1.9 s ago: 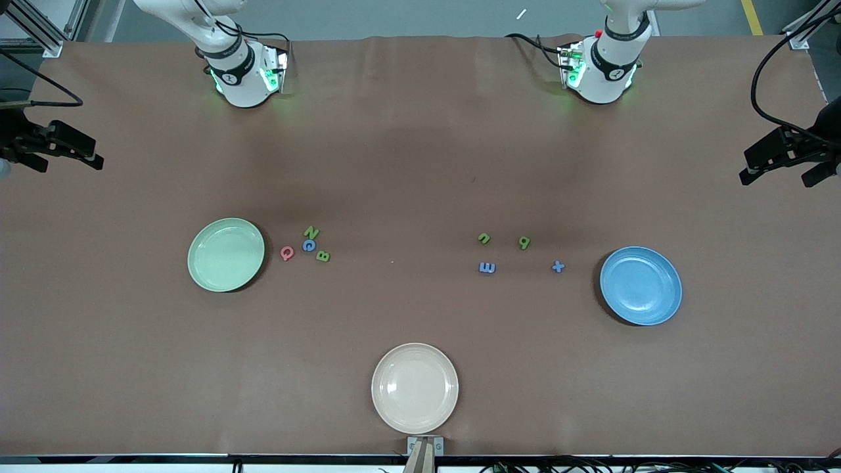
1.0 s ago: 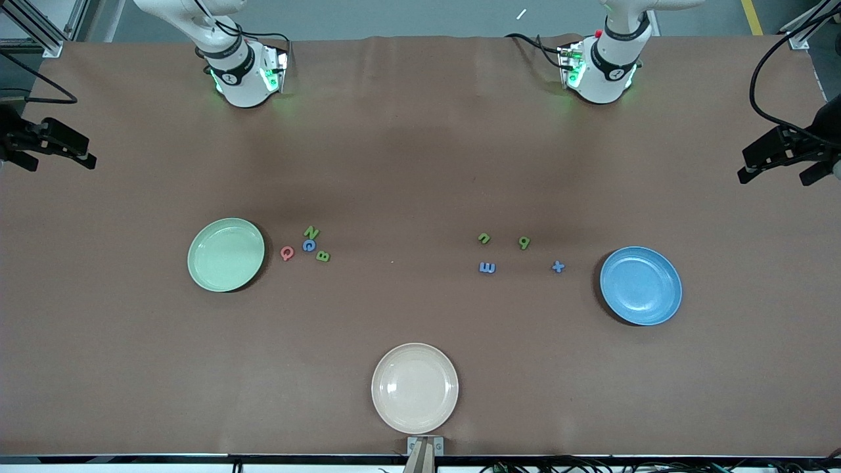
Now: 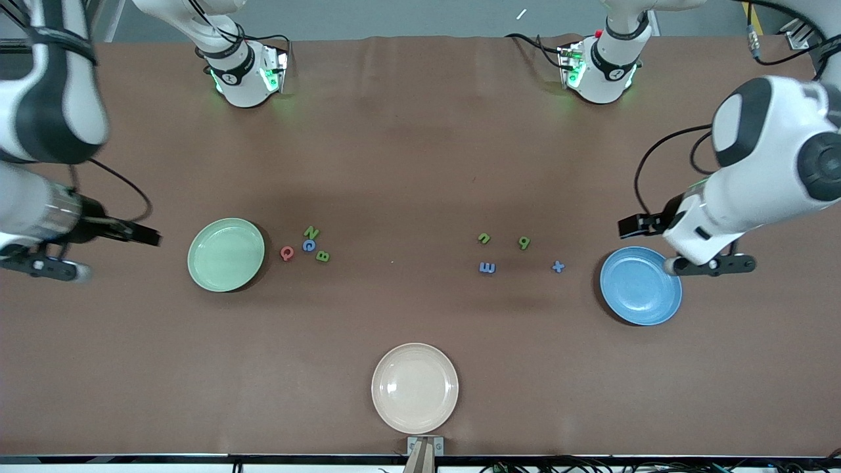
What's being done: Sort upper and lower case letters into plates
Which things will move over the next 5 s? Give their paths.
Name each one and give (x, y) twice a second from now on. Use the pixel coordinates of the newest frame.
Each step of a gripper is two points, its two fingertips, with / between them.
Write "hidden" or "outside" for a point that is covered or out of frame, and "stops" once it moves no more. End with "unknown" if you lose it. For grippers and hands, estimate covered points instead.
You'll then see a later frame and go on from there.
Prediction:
robot's left gripper: (624, 234)/(669, 232) (581, 258)/(622, 254) (556, 264)/(594, 262) (545, 266)/(578, 264) (543, 267)/(570, 265) (544, 268)/(567, 266) (547, 268)/(564, 267) (550, 268)/(562, 268) (558, 266)/(570, 265) (593, 261)/(606, 260) (628, 262)/(642, 262)
robot's right gripper: (113, 232)/(156, 240) (215, 243)/(245, 265) (247, 241)/(269, 266) (274, 238)/(293, 263) (280, 242)/(295, 262) (281, 245)/(294, 262) (283, 247)/(295, 263) (286, 252)/(293, 261) (282, 252)/(289, 263) (227, 253)/(236, 261) (205, 244)/(215, 251)

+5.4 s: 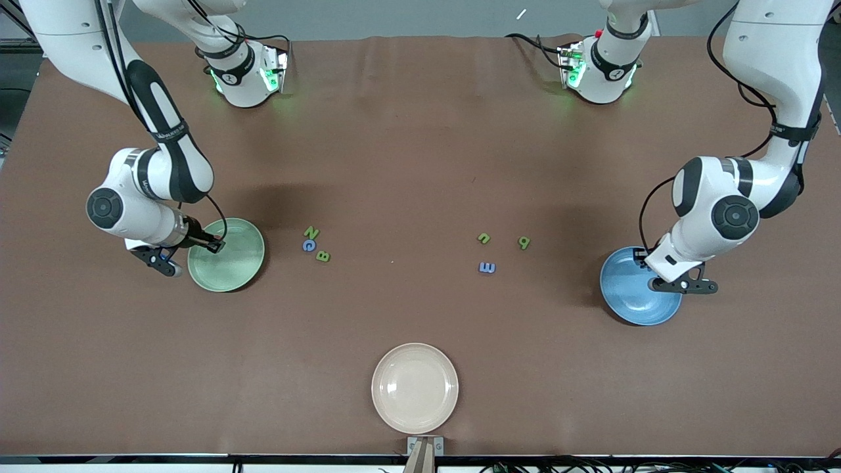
robot's left gripper: (643, 266)/(656, 267) (648, 272)/(661, 273) (647, 272)/(661, 273) (646, 273)/(659, 274) (642, 273)/(663, 275) (627, 274)/(665, 278) (572, 271)/(609, 269) (522, 252)/(556, 248) (518, 243)/(546, 240) (515, 240)/(541, 238) (512, 242)/(534, 241)
robot's right gripper: (212, 239)/(222, 245) (206, 235)/(227, 247) (237, 235)/(268, 246) (278, 230)/(309, 240) (287, 228)/(314, 239) (301, 228)/(326, 240) (305, 230)/(324, 239) (309, 231)/(318, 236) (265, 236)/(275, 241) (227, 244)/(238, 247) (228, 240)/(247, 246)

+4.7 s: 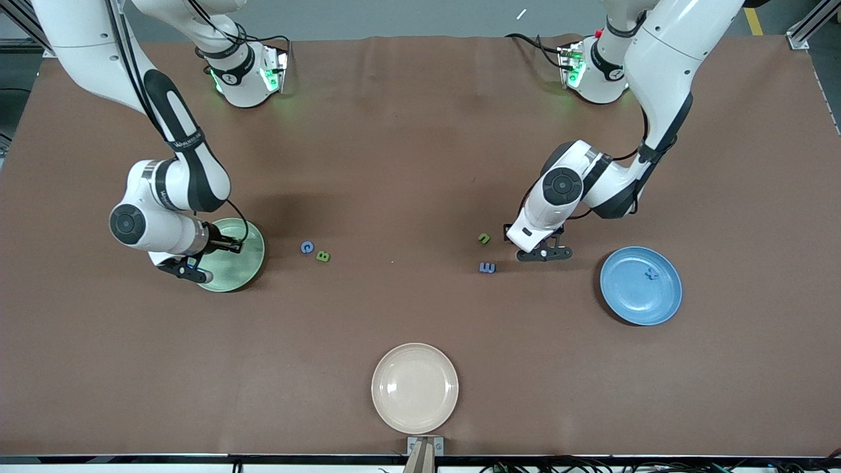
green letter p: hidden hidden hidden hidden (582, 264) (604, 265) (626, 265) (629, 265) (629, 265) hidden hidden
robot's left gripper: (512, 241)/(538, 239) (512, 242)/(532, 241) (516, 243)/(527, 242) (521, 247)/(532, 246) (572, 261)/(584, 261) (626, 268)/(638, 269) (622, 264)/(634, 265) (624, 263)/(635, 264) (619, 264)/(644, 266) (611, 267)/(648, 269) (546, 268)/(583, 264)
robot's right gripper: (231, 243)/(241, 246) (224, 239)/(250, 247) (232, 244)/(263, 256) (269, 245)/(299, 258) (283, 243)/(311, 254) (292, 242)/(317, 252) (301, 245)/(313, 250) (291, 242)/(302, 247) (211, 258)/(223, 261) stops

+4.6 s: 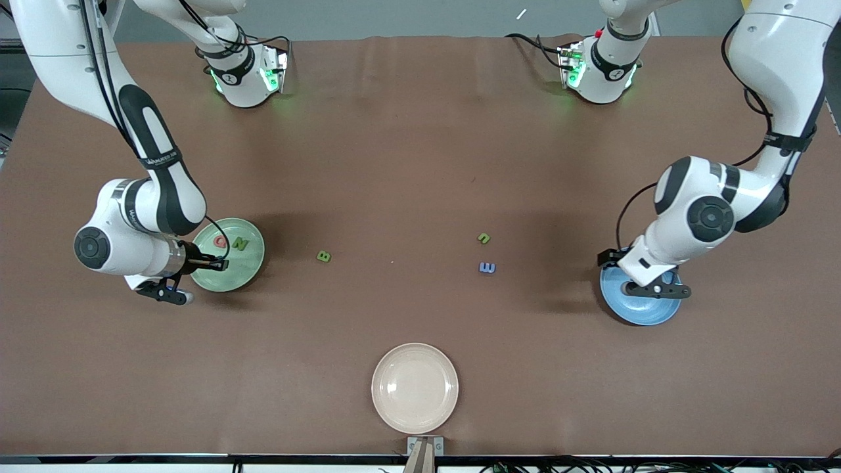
robot's left gripper: (604, 267)/(642, 269) (535, 269)/(572, 265) (481, 267)/(516, 266) (473, 264)/(504, 264) (473, 263)/(500, 263) (476, 264)/(497, 264) (479, 266)/(493, 266) (488, 277)/(503, 276) (553, 290)/(568, 289) (616, 291)/(631, 291) (638, 289)/(653, 289)
robot's right gripper: (215, 261)/(226, 264) (213, 261)/(225, 264) (205, 260)/(231, 266) (244, 253)/(274, 266) (292, 258)/(321, 270) (304, 255)/(333, 266) (314, 250)/(343, 259) (321, 251)/(340, 257) (322, 253)/(329, 256) (309, 255)/(312, 257) (317, 258)/(344, 262)

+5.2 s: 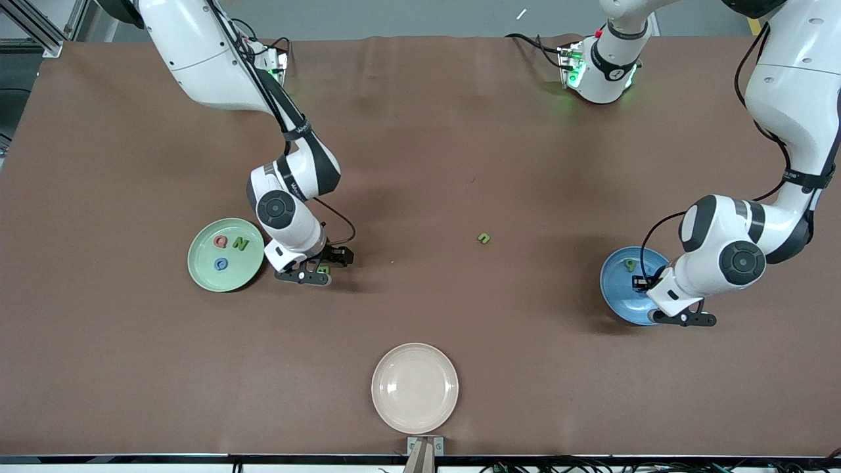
green letter B: (323, 269) (323, 271) (321, 272) (315, 273) hidden hidden hidden hidden (236, 273) stops
robot's left gripper: (638, 289)/(654, 290) (642, 293)/(657, 294) (642, 295)/(658, 297) (626, 291)/(665, 296) (565, 275)/(603, 275) (496, 253)/(532, 247) (471, 240)/(504, 235) (473, 238)/(503, 233) (472, 238)/(496, 235) stops
robot's right gripper: (313, 260)/(346, 263) (308, 269)/(341, 269) (313, 273)/(339, 272) (307, 275)/(322, 275) (252, 269)/(268, 269) (222, 267)/(238, 268) (227, 269)/(246, 270) (213, 268)/(248, 271) (186, 270)/(225, 272) (114, 279)/(156, 277) (114, 268)/(156, 269)

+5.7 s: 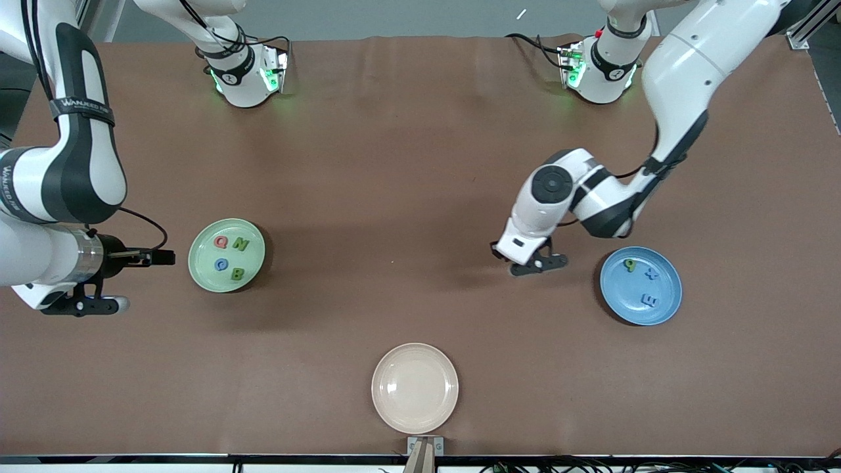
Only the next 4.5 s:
robot's left gripper: (506, 258)/(518, 256) (573, 280)/(585, 278) (619, 282)/(631, 281) (624, 284)/(636, 283) (624, 288)/(636, 288) (622, 289)/(635, 289) (619, 293)/(652, 291) (633, 287)/(672, 284) stops
robot's right gripper: (130, 259)/(173, 259) (127, 261)/(171, 261) (107, 252)/(152, 252) (102, 230)/(148, 230) (92, 216)/(139, 214) (67, 196)/(118, 194) (64, 183)/(116, 179) (83, 179)/(135, 175) stops

